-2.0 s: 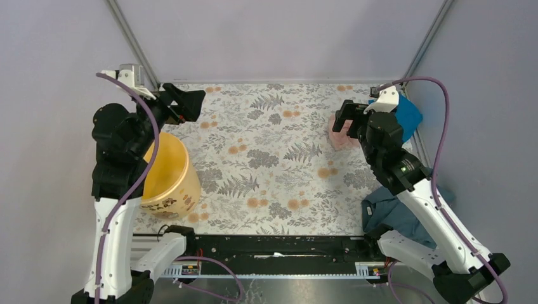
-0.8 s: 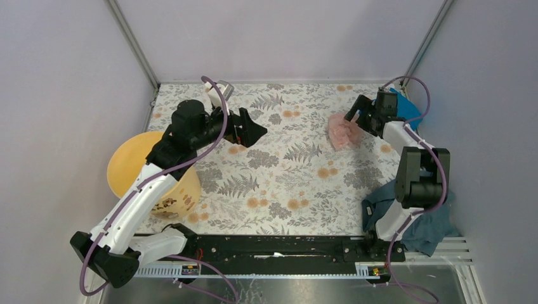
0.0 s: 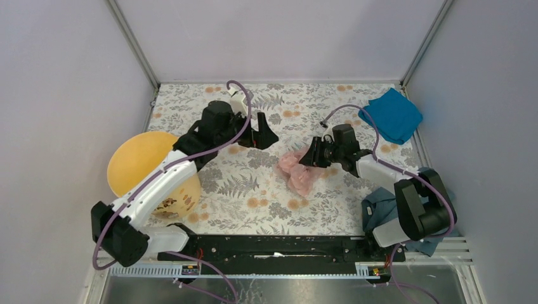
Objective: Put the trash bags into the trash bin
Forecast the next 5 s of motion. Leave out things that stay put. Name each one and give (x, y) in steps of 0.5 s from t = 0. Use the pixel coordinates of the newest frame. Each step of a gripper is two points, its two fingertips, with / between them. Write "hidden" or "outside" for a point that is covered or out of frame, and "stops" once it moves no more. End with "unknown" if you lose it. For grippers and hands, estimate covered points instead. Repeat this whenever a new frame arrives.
pink plastic trash bag: (299, 172) (296, 177) (298, 168) (307, 151) (308, 140) (305, 138) (273, 131) (285, 161) (294, 187) (291, 187) (289, 175)
robot's left gripper: (258, 133)/(278, 138) (271, 145)/(290, 140) (276, 158)/(290, 152) (262, 123)/(274, 128) (281, 139)/(284, 147) (279, 139)/(280, 140) (263, 126)/(263, 126) (281, 143)/(281, 143) (284, 196)/(284, 196) (284, 201)/(284, 201) (273, 162)/(273, 162)
robot's right gripper: (300, 162)/(304, 162) (301, 169)/(301, 169) (301, 160)/(301, 160) (318, 138)/(318, 138) (321, 125)/(321, 125) (324, 126)/(324, 126) (320, 151)/(330, 153) (325, 129)/(341, 136) (320, 154)/(335, 158) (299, 161)/(314, 163) (314, 155)/(331, 158)

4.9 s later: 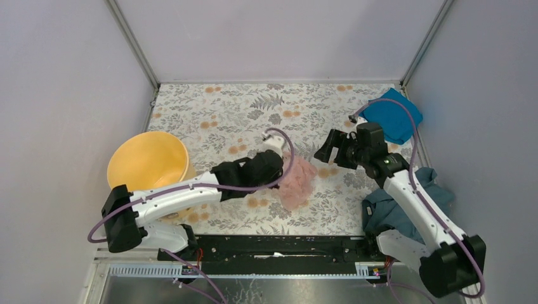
pink plastic trash bag: (293, 179) (271, 159) (267, 163) (265, 164) (265, 164) (262, 166) (262, 167) (270, 169) (281, 159) (305, 55) (285, 95)
robot's left gripper: (278, 174)/(278, 174) (276, 150)/(282, 147) (245, 159)/(268, 154) (234, 167)/(257, 162) (240, 167)/(255, 164) (249, 163)/(252, 162) (245, 158)/(250, 157) (245, 173)/(259, 171) (251, 158)/(251, 158) (277, 95)/(277, 95) (269, 107)/(269, 107)
robot's right gripper: (315, 156)/(333, 160) (296, 170)/(310, 166) (297, 171)/(315, 165) (289, 174)/(309, 161) (289, 174)/(310, 161) (286, 178)/(306, 164) (299, 168)/(306, 164) (306, 173)/(306, 173) (320, 170)/(320, 170) (330, 97)/(330, 97) (305, 115)/(305, 115)

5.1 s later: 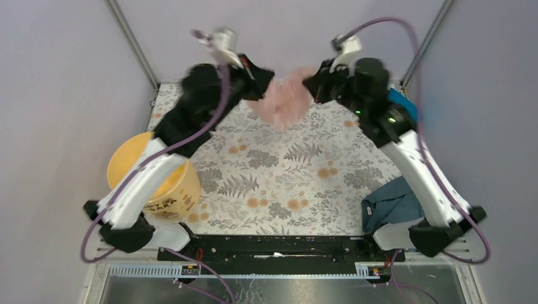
pink plastic trash bag: (282, 101) (293, 120) (282, 76) (282, 144) (272, 61) (269, 125) (277, 93) (273, 141) (272, 144) (271, 145) (260, 158)
robot's left gripper: (273, 74)/(273, 74) (255, 155)/(255, 155) (223, 72)/(223, 72) (254, 162)/(254, 162) (222, 78)/(222, 78) (243, 103)/(243, 103) (244, 155)/(244, 155) (245, 165)/(245, 165) (244, 166)/(244, 166) (239, 167)/(239, 167) (269, 155)/(269, 155)
robot's right gripper: (304, 84)/(304, 84) (306, 162)/(306, 162) (328, 83)/(328, 83) (306, 166)/(306, 166) (320, 83)/(320, 83) (300, 104)/(300, 104) (314, 163)/(315, 162) (309, 159)/(329, 153) (309, 158)/(329, 145) (316, 151)/(318, 150) (275, 142)/(275, 142)

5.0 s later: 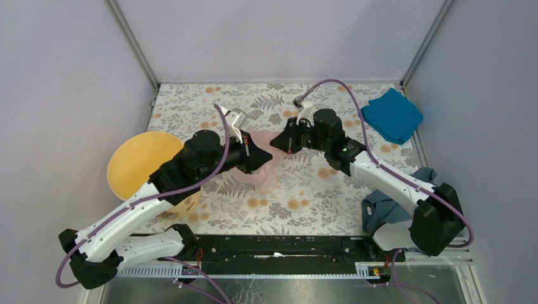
pink plastic trash bag: (259, 159) (257, 166) (258, 168) (265, 157) (275, 156) (270, 163) (270, 161) (272, 154) (274, 152) (275, 154) (279, 156)
robot's left gripper: (271, 154)/(271, 154) (267, 141)/(267, 141) (267, 144)/(267, 144) (270, 146)/(270, 146) (270, 149)/(270, 149) (280, 153)/(280, 153) (285, 155)/(285, 155) (285, 155)/(285, 155) (293, 152)/(293, 152) (277, 150)/(294, 147) (188, 141)/(215, 131)
robot's right gripper: (271, 143)/(271, 143) (268, 157)/(270, 154) (267, 161)/(273, 156) (282, 162)/(296, 156) (309, 146)/(320, 153) (284, 158)/(286, 162) (276, 167)/(286, 165) (270, 169)/(284, 165) (273, 165)/(285, 160) (287, 162)/(288, 162) (297, 162)/(297, 162)

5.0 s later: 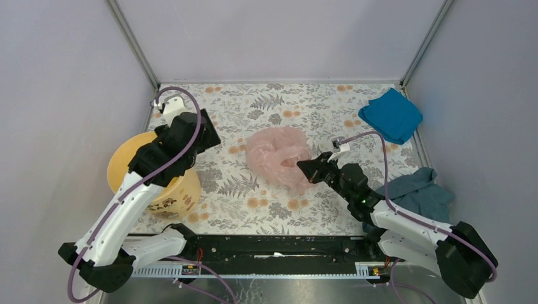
pink plastic trash bag: (279, 156) (290, 158) (308, 148) (319, 125) (300, 108) (262, 114) (240, 128) (231, 134) (253, 127) (252, 132) (258, 136)
yellow trash bin: (154, 174) (155, 174) (191, 165) (230, 156) (244, 157) stops
robot's left gripper: (185, 143)/(212, 132) (183, 155)/(198, 149) (221, 147)/(222, 147) (275, 155)/(277, 155) (249, 138)/(271, 148) (201, 140)/(222, 153) (181, 141)/(203, 150) (165, 138)/(187, 140) (210, 138)/(234, 134) (208, 134)/(226, 130) (204, 130)/(229, 123)
robot's right gripper: (298, 162)/(298, 162) (307, 162)/(307, 162) (323, 141)/(323, 141) (329, 113)/(329, 113) (321, 79)/(321, 79) (267, 90)/(267, 90) (235, 100)/(235, 100) (256, 110)/(256, 110) (282, 103)/(282, 103) (267, 114)/(267, 114) (272, 119)/(272, 119)

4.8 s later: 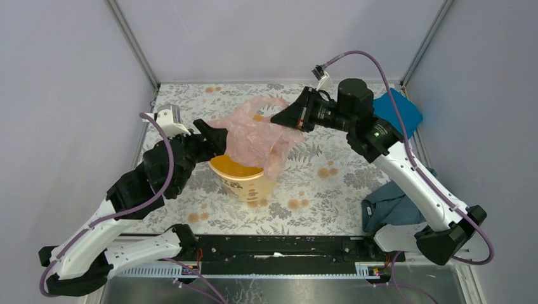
pink plastic trash bag: (256, 136) (261, 136) (252, 139) (246, 141) (247, 147) (248, 151) (244, 156) stops
robot's left gripper: (205, 134)/(227, 129) (212, 131)/(234, 126) (221, 154)/(242, 149) (223, 130)/(248, 131) (238, 140)/(246, 140) (230, 152)/(230, 152) (228, 157)/(228, 157) (224, 161)/(224, 161) (194, 165)/(213, 162) (200, 126)/(230, 126) (200, 134)/(215, 133)
robot's right gripper: (271, 119)/(271, 119) (268, 117)/(268, 117) (252, 118)/(252, 118) (248, 115)/(248, 115) (254, 126)/(255, 127) (264, 148)/(279, 125) (267, 143)/(271, 114) (261, 139)/(260, 135) (271, 118)/(271, 118) stops

